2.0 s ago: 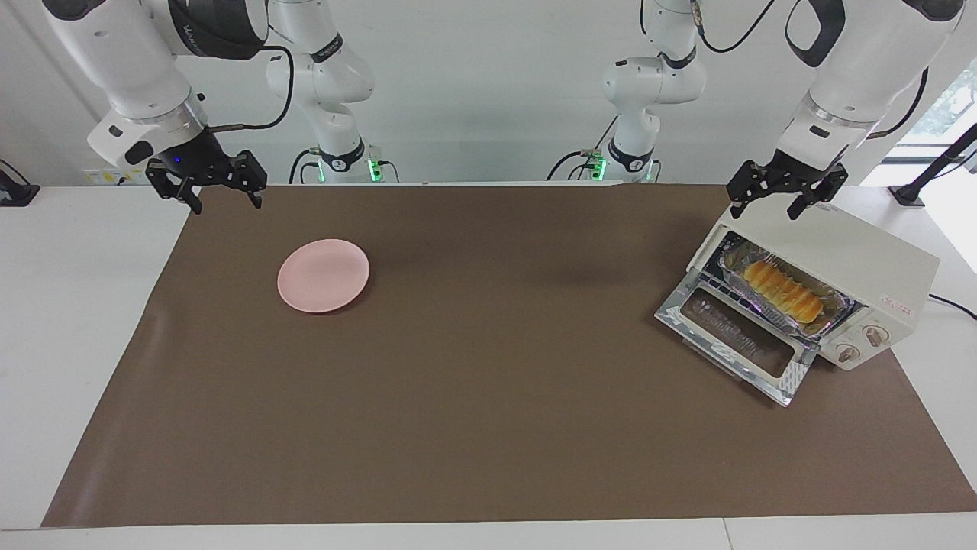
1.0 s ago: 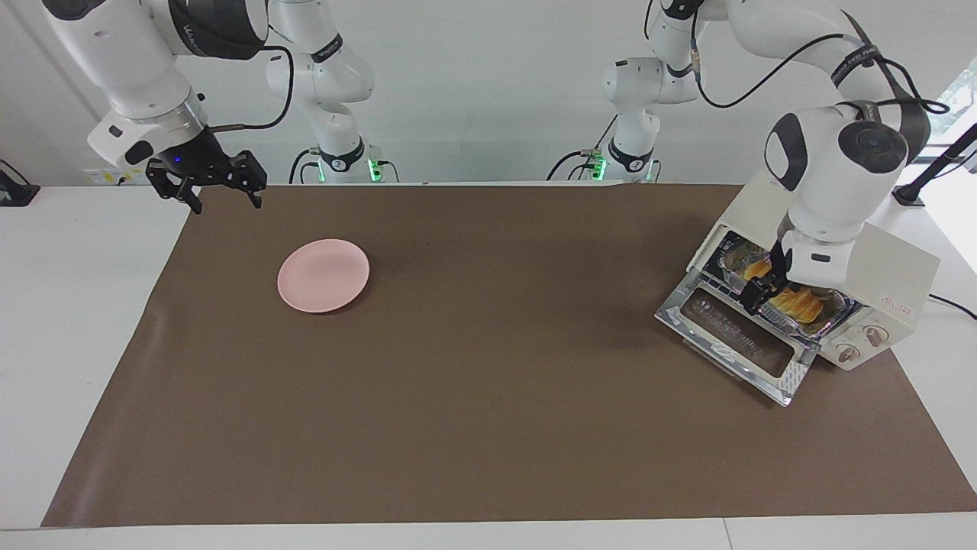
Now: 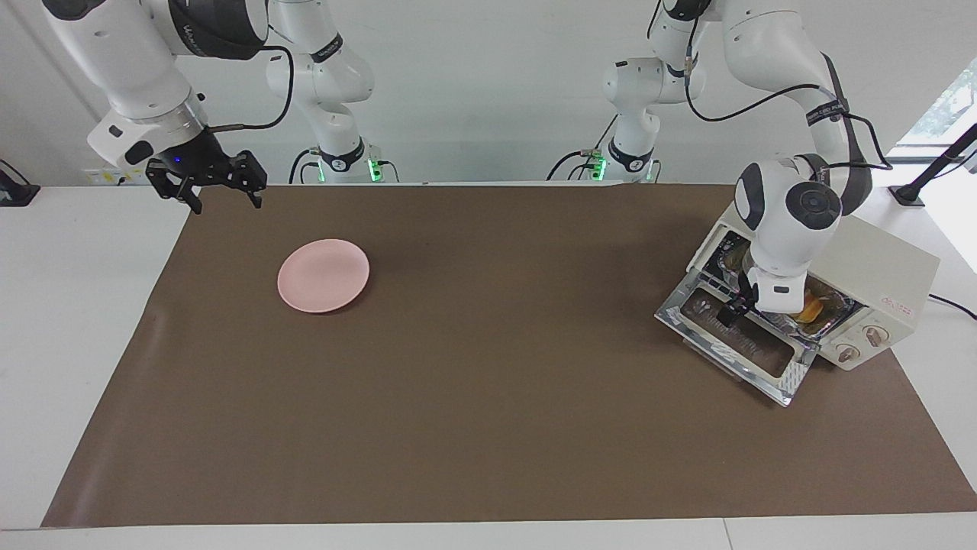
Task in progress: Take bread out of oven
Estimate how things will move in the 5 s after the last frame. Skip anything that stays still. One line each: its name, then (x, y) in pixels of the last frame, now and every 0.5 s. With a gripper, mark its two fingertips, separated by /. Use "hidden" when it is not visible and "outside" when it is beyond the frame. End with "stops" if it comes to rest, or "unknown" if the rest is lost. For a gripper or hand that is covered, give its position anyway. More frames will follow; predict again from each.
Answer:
aluminium foil tray: (785, 290) (772, 304) (728, 329) (587, 327) (521, 321) (504, 314) stops
ridged yellow bread: (782, 290) (772, 306) (722, 331) (585, 333) (519, 329) (505, 323) stops
robot's left gripper: (727, 325)/(755, 302) (725, 317)/(726, 316) (648, 321)/(649, 321) (526, 317)/(527, 317) (477, 306)/(478, 306) (465, 311)/(471, 310) (547, 313)/(592, 301) (703, 242)/(754, 231) (731, 206)/(782, 199) (727, 200)/(779, 195) (723, 200)/(775, 196)
robot's right gripper: (200, 209)/(255, 204) (200, 209)/(255, 204) (200, 209)/(255, 204) (199, 209)/(255, 204) (201, 207)/(256, 202) (206, 207)/(262, 202) (213, 208)/(268, 202) (288, 236)/(340, 234) (385, 283)/(430, 285) (435, 303)/(477, 308) (441, 310)/(473, 313)

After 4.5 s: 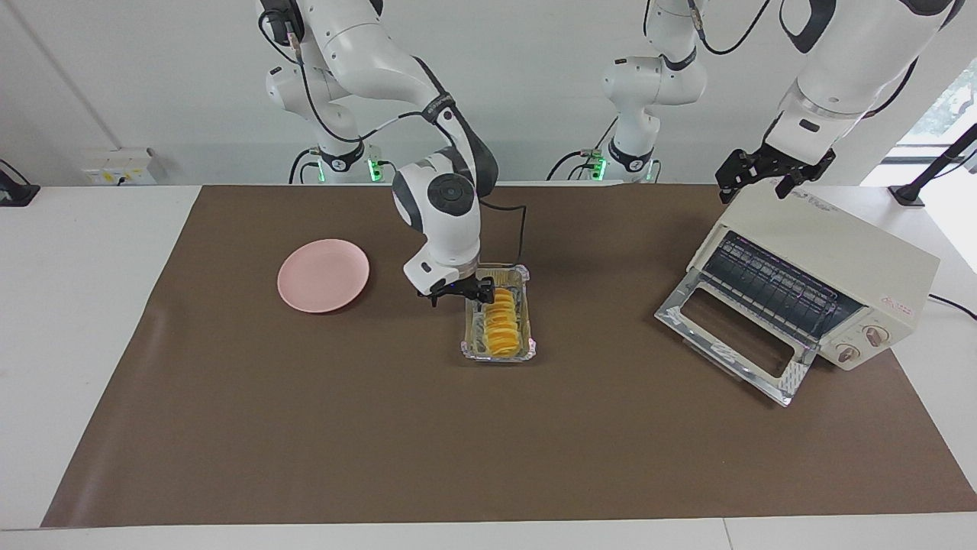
aluminium foil tray: (498, 312) (498, 312) (496, 313) (484, 321) (461, 330) (326, 365) (316, 378) (307, 391) stops
ridged yellow bread: (501, 321) (501, 321) (501, 322) (485, 329) (460, 337) (330, 374) (322, 389) (318, 400) stops
robot's right gripper: (435, 304)/(477, 309) (442, 310)/(473, 314) (467, 314)/(468, 314) (462, 316)/(463, 316) (382, 329)/(383, 329) (285, 365)/(286, 365) (272, 384)/(273, 383) (275, 390)/(278, 389) (256, 385)/(295, 377) (268, 372)/(318, 366) (277, 387)/(325, 383)

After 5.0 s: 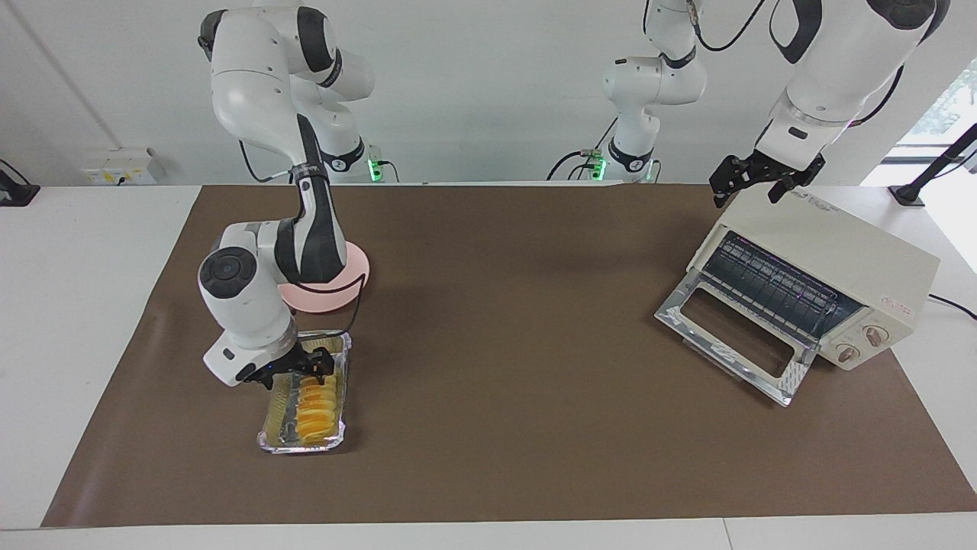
ridged yellow bread: (316, 400) (322, 399) (322, 398) (321, 397) (319, 398) (317, 399) (314, 400) (310, 379) (305, 347) (302, 315) (310, 289)
robot's right gripper: (277, 387)/(325, 383) (283, 387)/(330, 384) (269, 377)/(318, 373) (281, 379)/(330, 374) (290, 384)/(337, 380) (301, 387)/(332, 385) (311, 387)/(317, 387) (307, 381)/(312, 380) (298, 349)/(304, 349) (302, 286)/(308, 286) (318, 265)/(323, 265)

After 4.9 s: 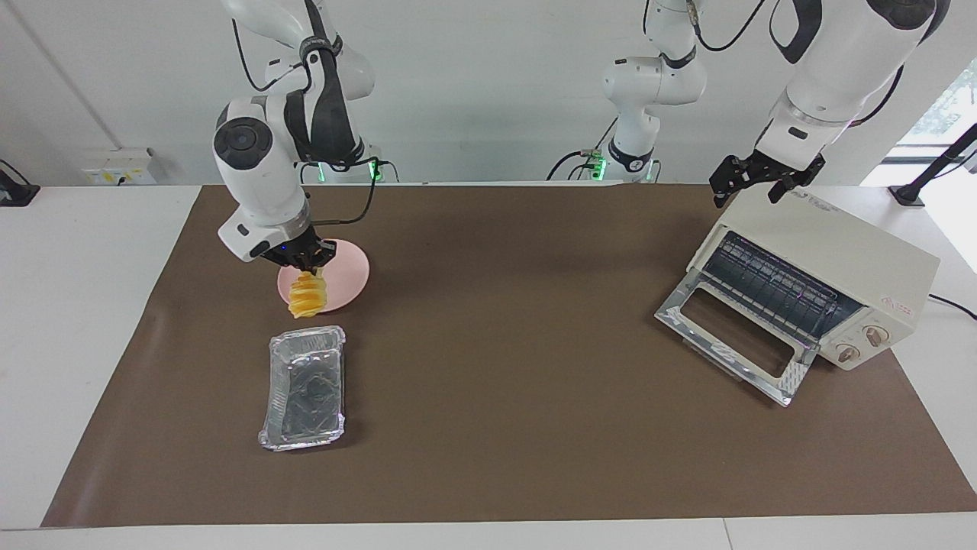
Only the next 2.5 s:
ridged yellow bread: (307, 290) (327, 279) stops
robot's right gripper: (316, 266)/(321, 266) (328, 269)/(333, 269) (321, 269)/(341, 269) (298, 258)/(340, 258) (258, 228)/(309, 226) (213, 188)/(269, 181)

